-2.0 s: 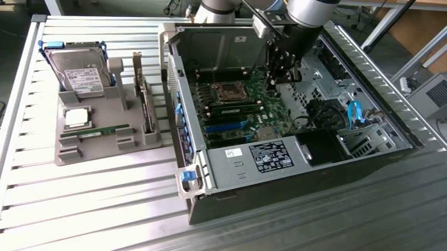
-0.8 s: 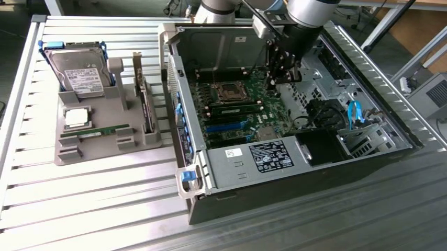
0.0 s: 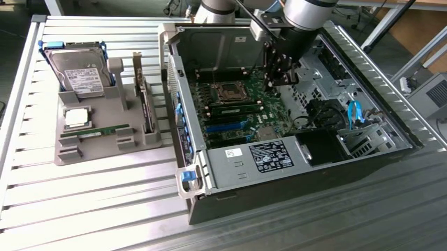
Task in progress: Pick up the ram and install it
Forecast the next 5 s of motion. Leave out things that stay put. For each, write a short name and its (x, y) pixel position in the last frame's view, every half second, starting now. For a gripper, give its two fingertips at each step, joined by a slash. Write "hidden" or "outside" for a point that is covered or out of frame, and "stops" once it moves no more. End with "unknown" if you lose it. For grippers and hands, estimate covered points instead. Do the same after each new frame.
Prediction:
black robot gripper: (267, 91)/(269, 90) (266, 93)/(268, 92) (264, 97)/(266, 95) (262, 99)/(264, 97) (260, 101)/(262, 99) (259, 102)/(262, 101) (259, 103)/(261, 102) (259, 104)/(261, 102) (259, 104)/(261, 102) (261, 100)/(263, 99) (254, 100)/(256, 99)

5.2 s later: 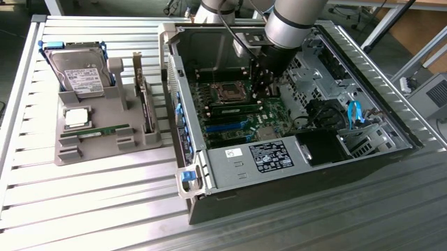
black robot gripper: (251, 100)/(253, 99) (242, 101)/(244, 100) (234, 103)/(236, 101) (227, 105)/(229, 103) (220, 107)/(222, 105) (215, 107)/(217, 106) (216, 103)/(218, 101) (226, 99)/(228, 98) (237, 97)/(239, 96) (247, 95)/(249, 94) (259, 93)/(261, 91)

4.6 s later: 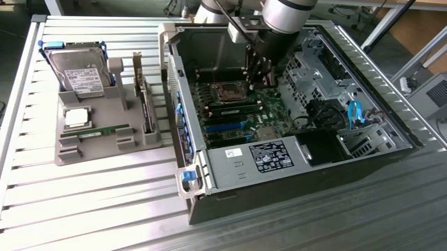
black robot gripper: (249, 95)/(251, 93) (261, 93)/(263, 91) (271, 92)/(273, 90) (279, 89)/(281, 87) stops

